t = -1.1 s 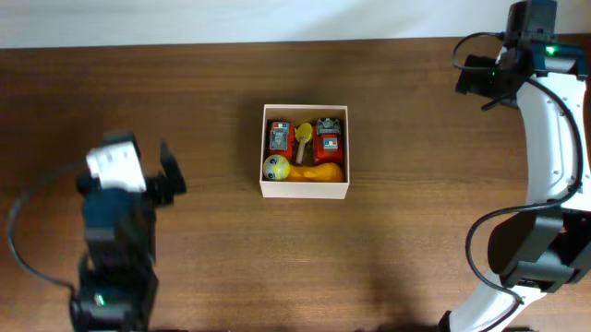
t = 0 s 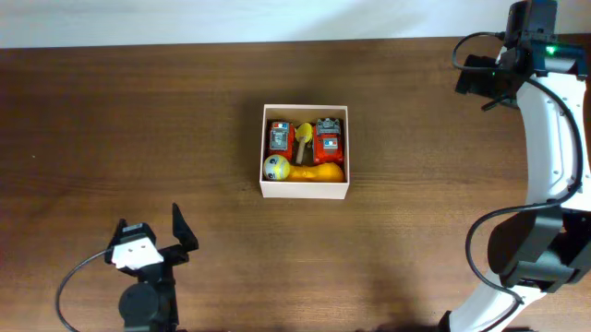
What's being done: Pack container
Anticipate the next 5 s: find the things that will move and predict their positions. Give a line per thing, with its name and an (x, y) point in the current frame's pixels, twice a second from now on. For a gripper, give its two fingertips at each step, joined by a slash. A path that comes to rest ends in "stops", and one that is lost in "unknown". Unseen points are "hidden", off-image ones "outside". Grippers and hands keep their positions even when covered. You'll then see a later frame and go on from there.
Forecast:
robot's right gripper: (467, 84)/(514, 97) (467, 84)/(514, 97) (467, 84)/(514, 97) (467, 84)/(515, 97) (458, 86)/(509, 99) (456, 157)/(513, 166) (427, 206)/(479, 202) (415, 213)/(463, 209) stops

